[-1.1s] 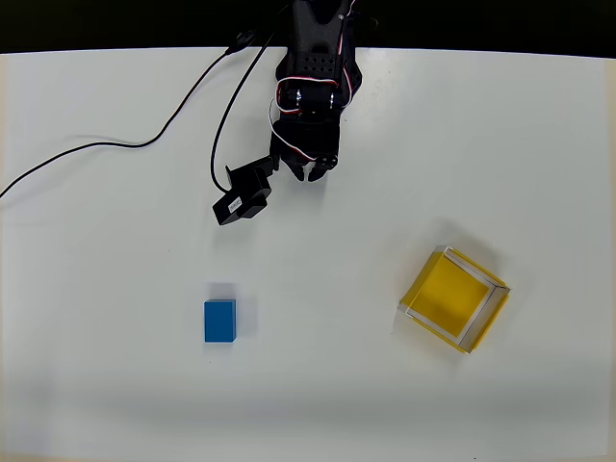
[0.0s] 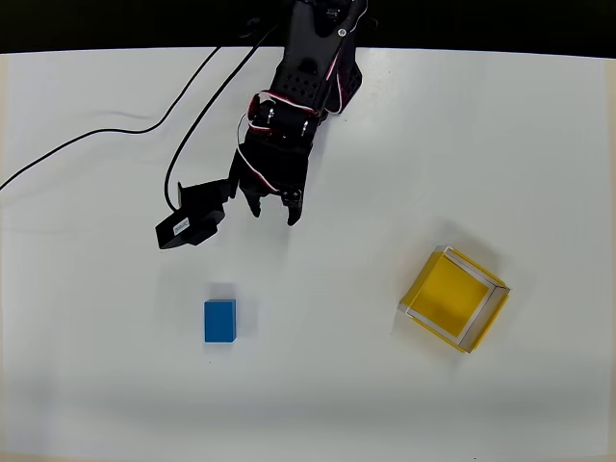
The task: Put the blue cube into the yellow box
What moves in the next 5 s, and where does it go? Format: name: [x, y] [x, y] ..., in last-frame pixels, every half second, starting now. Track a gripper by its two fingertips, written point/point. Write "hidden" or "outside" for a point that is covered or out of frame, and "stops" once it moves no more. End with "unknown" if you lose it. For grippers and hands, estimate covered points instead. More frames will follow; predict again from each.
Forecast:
blue cube: [219, 320] [219, 320] [219, 320] [219, 320] [218, 320] [273, 324] [343, 329] [413, 333] [438, 321] [463, 309] [463, 305]
gripper: [258, 218]/[283, 225] [172, 270]/[214, 290] [172, 320]/[228, 343] [191, 324]/[245, 343] [196, 318]/[233, 330] [196, 326]/[220, 331] [258, 364]/[286, 366] [400, 345]/[431, 335] [456, 315]/[483, 301] [451, 322]/[477, 311] [439, 311]/[463, 302]

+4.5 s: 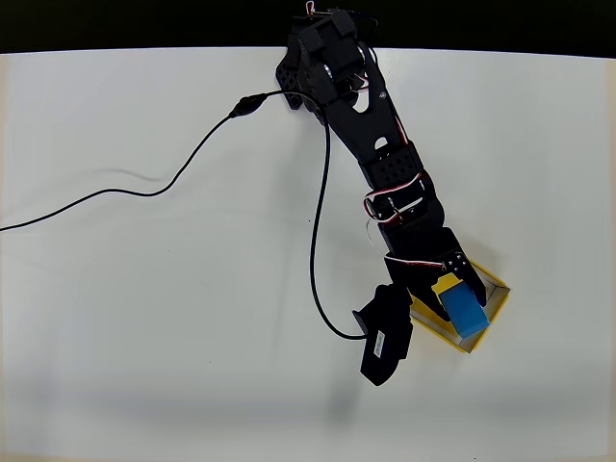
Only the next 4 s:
blue cube: [463, 309] [463, 305] [462, 301] stops
gripper: [451, 322]/[477, 311] [439, 311]/[463, 302] [444, 311]/[474, 298] [439, 323]/[466, 307] [319, 325]/[326, 323] [302, 239]/[302, 239] [299, 202]/[299, 202] [302, 179]/[302, 179] [304, 179]/[305, 179]

